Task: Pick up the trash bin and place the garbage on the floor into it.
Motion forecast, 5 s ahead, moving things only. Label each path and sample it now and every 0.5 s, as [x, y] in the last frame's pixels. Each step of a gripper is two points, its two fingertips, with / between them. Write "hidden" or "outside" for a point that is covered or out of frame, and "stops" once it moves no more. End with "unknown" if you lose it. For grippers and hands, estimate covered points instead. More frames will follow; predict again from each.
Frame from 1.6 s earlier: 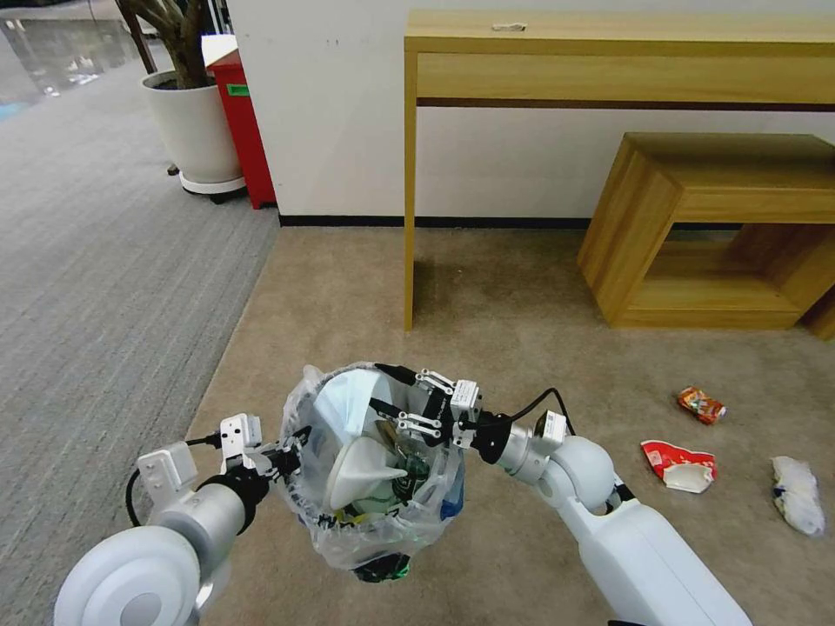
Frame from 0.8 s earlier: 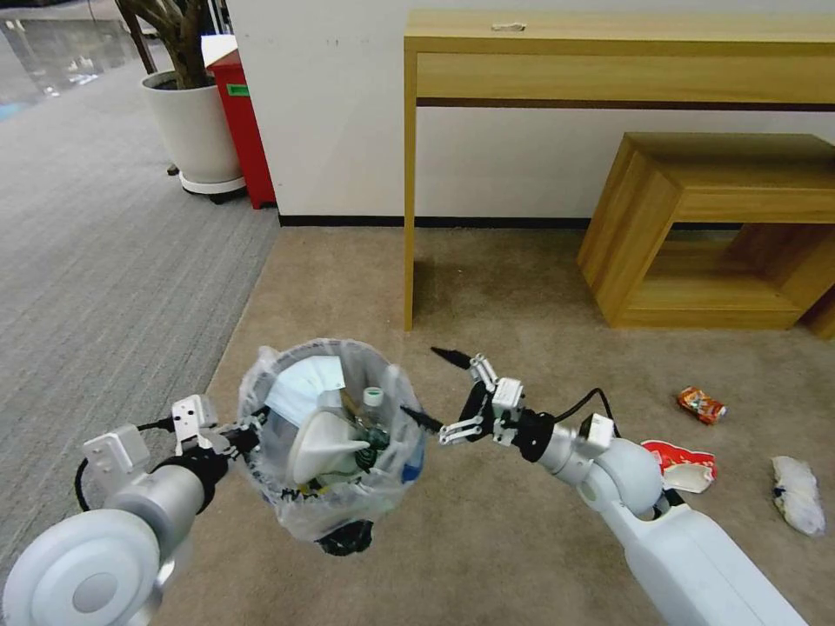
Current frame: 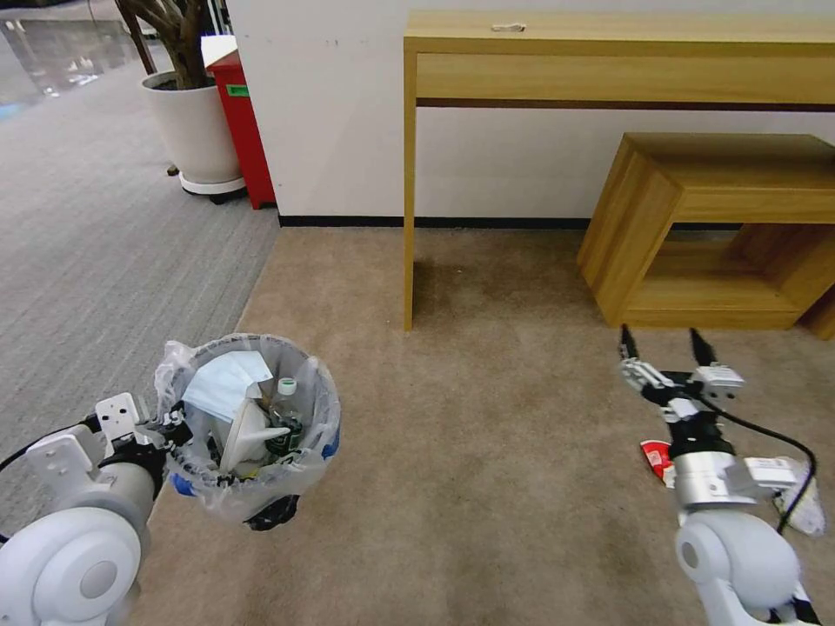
crushed red paper cup: [680, 466] [657, 453] [634, 441] [577, 418] [497, 389] [456, 384] [422, 380] [421, 391] [422, 440] [424, 495] [424, 502]
crumpled white plastic bag: [797, 496] hidden hidden hidden [575, 372] [530, 360] [493, 351] [493, 361] [501, 404] [513, 451] [515, 459]
red snack wrapper: hidden hidden [789, 408] [722, 377] [611, 325] [559, 312] [518, 302] [519, 309] [527, 341] [539, 375] [541, 381]
robot's left gripper: [181, 406]/[181, 406] [184, 406]/[185, 405] [189, 404]/[189, 404] [192, 402]/[193, 402] [194, 400]/[194, 400] [196, 396]/[197, 396] [189, 397]/[190, 396] [190, 394]/[190, 394] [180, 391]/[181, 391] stops
robot's right gripper: [696, 332]/[626, 328] [716, 328]/[640, 326] [711, 330]/[635, 328] [715, 331]/[638, 329] [712, 331]/[636, 329] [692, 338]/[618, 339] [678, 339]/[606, 341] [676, 342]/[605, 344] [675, 341]/[604, 344] [665, 343]/[595, 352] [636, 364]/[572, 380]

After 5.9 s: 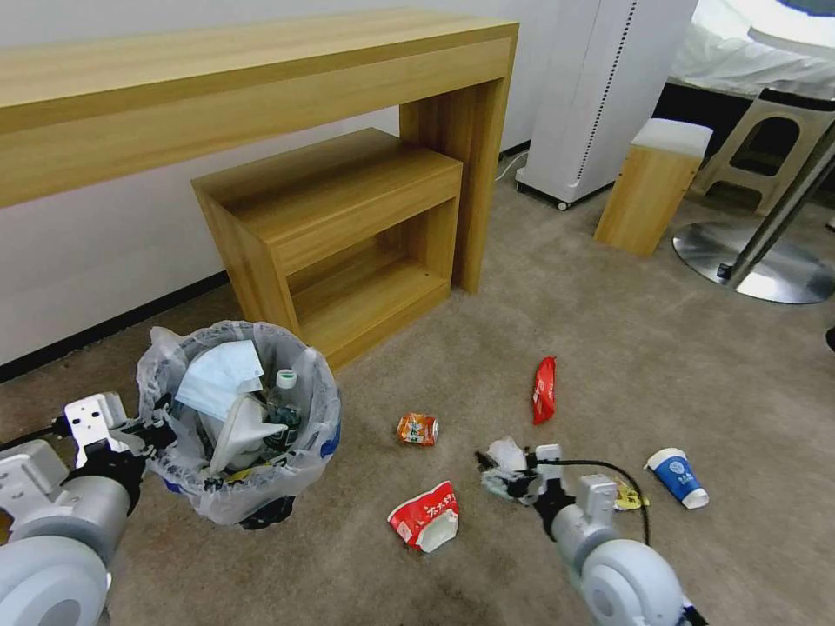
trash bin with plastic liner: [241, 423] [243, 424] [244, 426] [248, 432] [249, 434] [249, 434] [251, 432] [252, 430] [253, 430] [254, 431] [262, 439]
crushed red paper cup: [424, 516] [424, 516] [424, 516] [424, 516] [424, 516] [424, 516] [424, 516] [424, 516] [428, 518] [447, 512] [468, 457]
robot's left gripper: [168, 399]/[168, 399] [169, 400]/[170, 400] [170, 402]/[170, 402] [174, 408]/[175, 408] [176, 411]/[176, 410] [175, 411]/[176, 410] [177, 410]/[178, 410] [179, 408]/[179, 408] [180, 407]/[181, 407] [181, 407]/[181, 407] [188, 411]/[189, 411]
robot's right gripper: [526, 450]/[477, 454] [459, 488]/[415, 479] [426, 495]/[384, 477] [458, 495]/[415, 480] [462, 507]/[419, 499] [440, 518]/[398, 507] [454, 529]/[411, 517] [446, 526]/[423, 519] [442, 522]/[438, 521] [454, 505]/[452, 504] [485, 448]/[485, 448]

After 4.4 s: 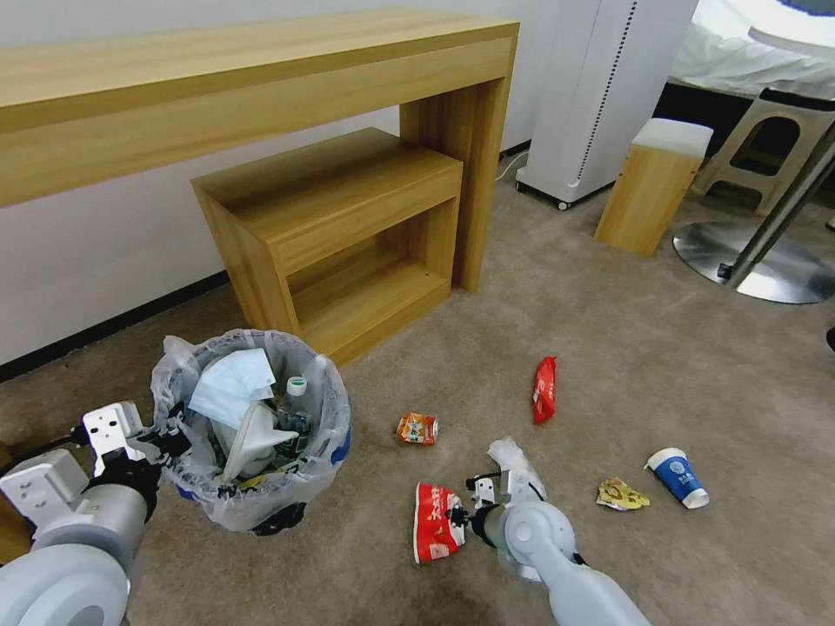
trash bin with plastic liner: [253, 430] [258, 434] [278, 458] [330, 485] [350, 490] [328, 476] [300, 464] [282, 455] [280, 449] [278, 447] [272, 445]
crushed red paper cup: [438, 523] [481, 467] [415, 418] [385, 399] [373, 432] [351, 444] [323, 437] [305, 430] [303, 425] [302, 423] [296, 420]
crumpled white plastic bag: [518, 472] [518, 472] [518, 472] [518, 472] [518, 472] [518, 472] [518, 472] [518, 472] [513, 471] [507, 476] [510, 496]
red snack wrapper: [544, 390] [544, 390] [544, 390] [544, 390] [544, 390] [544, 390] [544, 390] [544, 390] [539, 389] [532, 393] [535, 406]
robot's left gripper: [181, 407]/[181, 407] [187, 410]/[187, 410] [213, 435]/[214, 434] [267, 457]/[267, 457] [286, 456]/[287, 456] [266, 445]/[266, 445] [219, 440]/[220, 440] [215, 429]/[216, 429] [215, 424]/[215, 424] [211, 422]/[212, 422] [199, 419]/[200, 418]
robot's right gripper: [450, 513]/[448, 512] [492, 460]/[492, 460] [426, 395]/[426, 395] [411, 395]/[410, 395] [408, 416]/[406, 420] [430, 397]/[414, 427] [573, 333]/[527, 351] [684, 330]/[618, 338] [648, 333]/[586, 344] [646, 335]/[584, 347] [631, 343]/[571, 355]

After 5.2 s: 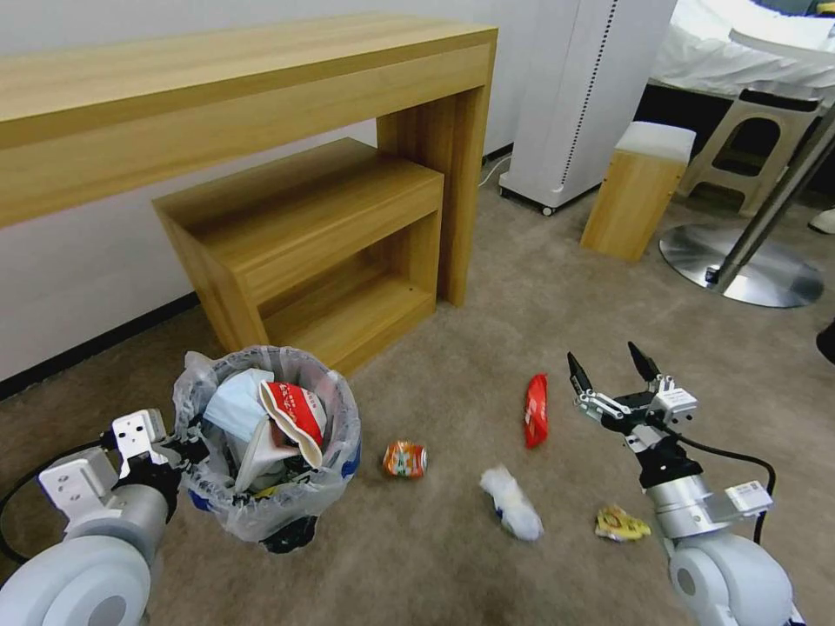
trash bin with plastic liner: [270, 445] [270, 445] [273, 445] [275, 446] [274, 447] [274, 448] [275, 448] [277, 449] [279, 449] [279, 450] [284, 456]
crushed red paper cup: [294, 419] [294, 420] [297, 421] [298, 423] [298, 423] [298, 424] [300, 425] [301, 425] [303, 425] [302, 426] [308, 433]
crumpled white plastic bag: [511, 503] [515, 521] [517, 528] [517, 528] [517, 528] [515, 529] [505, 530] [509, 528] [522, 517] [515, 469] [483, 402]
red snack wrapper: [536, 411] [540, 423] stops
robot's right gripper: [630, 348]/[570, 358] [575, 416]/[524, 437] [562, 493]/[519, 520] [560, 512]/[521, 543] [534, 516]/[498, 547] [520, 522]/[484, 553] [505, 524]/[479, 543] [510, 527]/[505, 532] [527, 519]/[527, 520] [524, 483]/[524, 483] [496, 390]/[496, 391]

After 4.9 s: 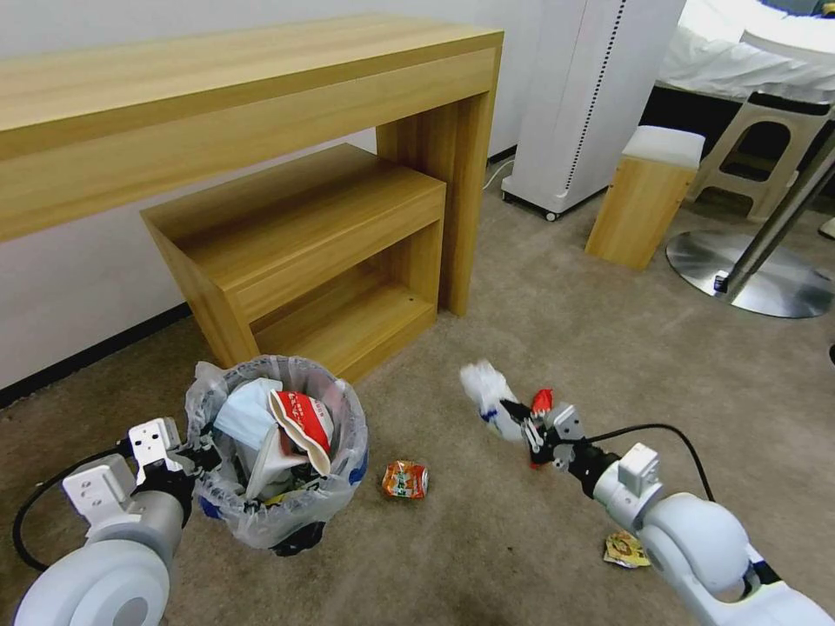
trash bin with plastic liner: [278, 453] [309, 469] [341, 485] [354, 492] [307, 473] [239, 454] [223, 460] [235, 461] [240, 460] stops
crushed red paper cup: [301, 429] [332, 449] [363, 468] [375, 471] [327, 449] [262, 430] [247, 435] [258, 436] stops
crumpled white plastic bag: [493, 400] [441, 408] [389, 416] [377, 441] [338, 439] [273, 421] [259, 423] [271, 425] [277, 425] stops
robot's left gripper: [210, 428]/[211, 428] [232, 443]/[233, 443] [281, 457]/[281, 457] [290, 456]/[290, 455] [240, 431]/[241, 431] [170, 429]/[171, 429] [151, 438]/[152, 437] [166, 439]/[166, 439] [170, 438]/[171, 437] stops
robot's right gripper: [503, 404]/[503, 404] [449, 400]/[449, 400] [404, 405]/[404, 405] [389, 430]/[386, 440] [446, 374]/[425, 412] [554, 366]/[507, 390] [524, 411]/[481, 432] [538, 425]/[493, 438] [561, 433]/[515, 440] [541, 439]/[496, 442] [539, 435]/[495, 439]

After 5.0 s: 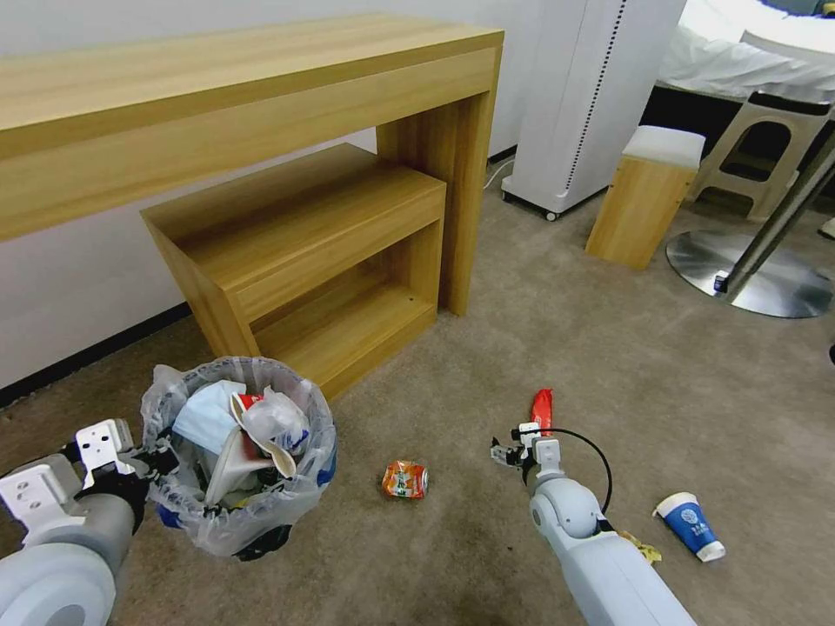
trash bin with plastic liner: [241, 456] [240, 458] [244, 459] [241, 460] [244, 458] [246, 458] [254, 463] [280, 477] [314, 492] [336, 499] [338, 497]
crushed red paper cup: [264, 432] [262, 433] [266, 434] [264, 434] [266, 433] [268, 434] [275, 438] [300, 452] [335, 468] [358, 476] [360, 475]
crumpled white plastic bag: [278, 421] [277, 423] [279, 424] [277, 424] [278, 422] [280, 423] [287, 428] [311, 442] [344, 458] [366, 467] [366, 469]
red snack wrapper: [541, 428] [541, 428] [541, 428] [541, 428] [543, 427] [545, 424] [539, 416] [490, 366] [396, 354] [328, 394] [336, 418]
robot's left gripper: [168, 433]/[169, 433] [169, 434]/[169, 434] [173, 436]/[174, 436] [170, 436]/[171, 436] [175, 435]/[176, 434] [176, 435]/[177, 435] [183, 437]/[184, 437] [202, 446]/[202, 446] [256, 462]/[257, 462] [272, 462]/[273, 462] [274, 460]/[275, 460]
robot's right gripper: [539, 435]/[495, 439] [546, 432]/[502, 434] [566, 439]/[522, 440] [555, 448]/[513, 448] [564, 456]/[531, 457] [557, 449]/[549, 450] [544, 418]/[544, 418] [511, 358]/[511, 358] [413, 331]/[413, 331] [340, 376]/[340, 376] [363, 419]/[363, 419]

